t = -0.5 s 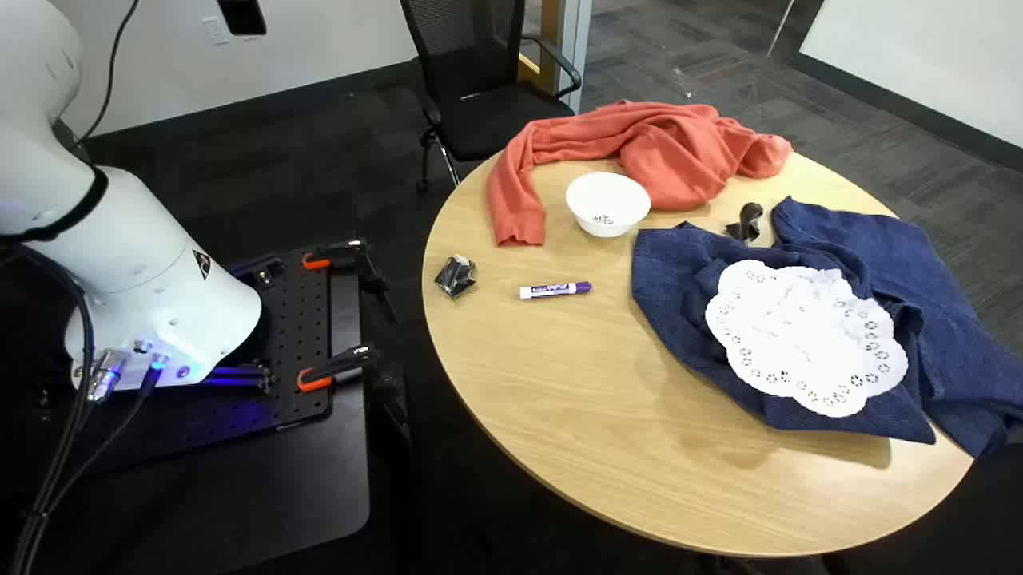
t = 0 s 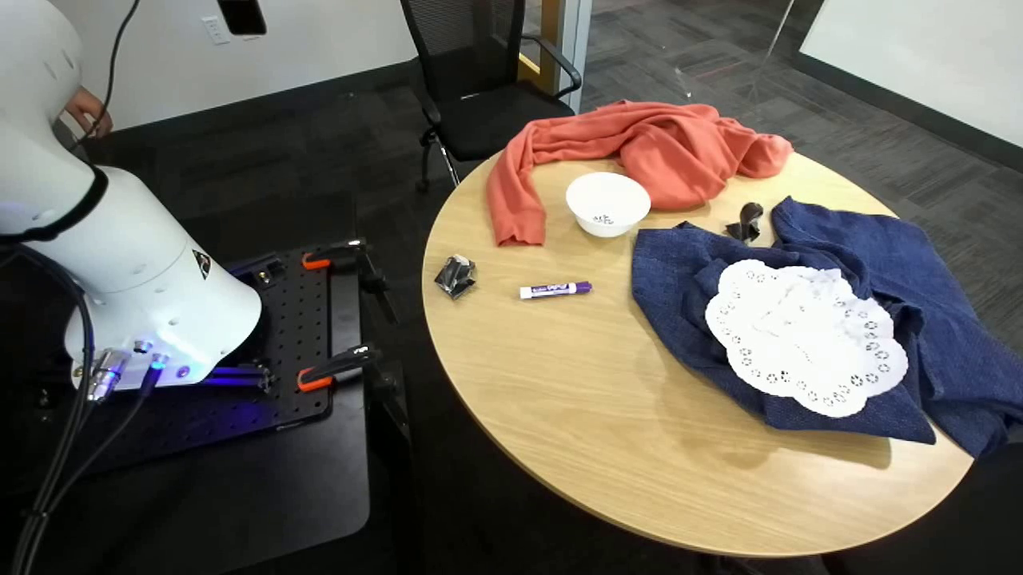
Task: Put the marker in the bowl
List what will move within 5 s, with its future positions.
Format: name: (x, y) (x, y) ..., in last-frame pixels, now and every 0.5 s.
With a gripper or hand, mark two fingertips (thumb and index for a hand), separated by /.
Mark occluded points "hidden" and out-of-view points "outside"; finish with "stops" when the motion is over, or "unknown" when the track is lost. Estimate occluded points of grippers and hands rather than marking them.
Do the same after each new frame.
human hand: (90, 128)/(104, 133) (86, 129)/(99, 134) (82, 131)/(94, 135) (79, 133)/(90, 137) (80, 134)/(91, 141) (80, 134)/(91, 140) (78, 133)/(88, 139) stops
gripper: (260, 29)/outside (299, 29)/outside (427, 65)/(414, 8) (491, 117)/(481, 70) (495, 131)/(485, 85) (524, 157)/(513, 110) (550, 232)/(540, 186) (561, 269)/(551, 226) (574, 290)/(563, 248) (569, 307)/(560, 265) (567, 313)/(558, 272)

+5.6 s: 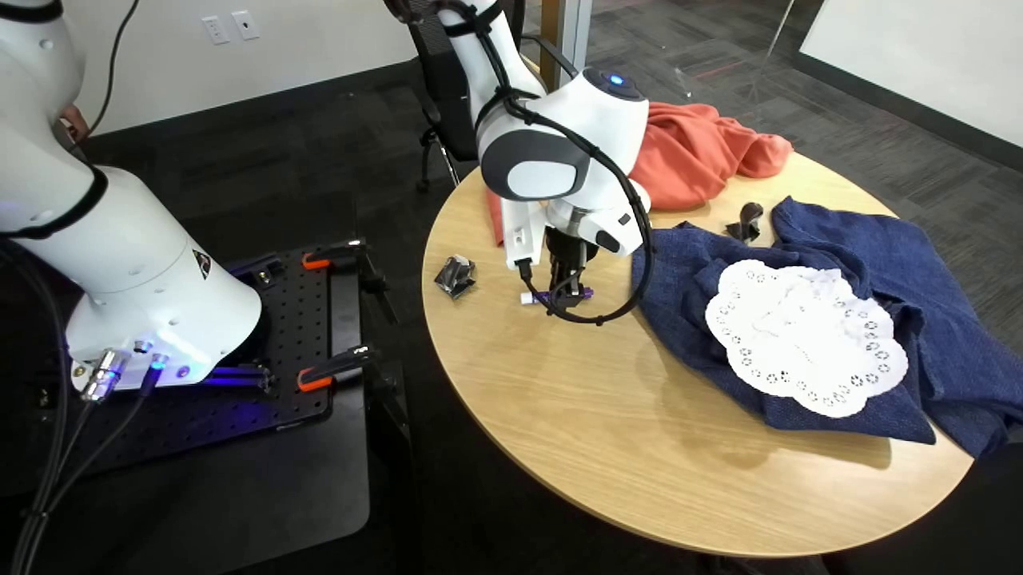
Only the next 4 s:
purple and white marker: (556, 295) (567, 289) (595, 222) (622, 176) (643, 160) (644, 180) (635, 192) (624, 200) (621, 208)
gripper: (560, 310)/(556, 290) (561, 302)/(560, 294) (598, 231)/(595, 223) (620, 158)/(616, 151) (643, 158)/(642, 150) (644, 186)/(644, 179) (627, 200)/(627, 193) (619, 198)/(620, 186) (618, 201)/(620, 172)

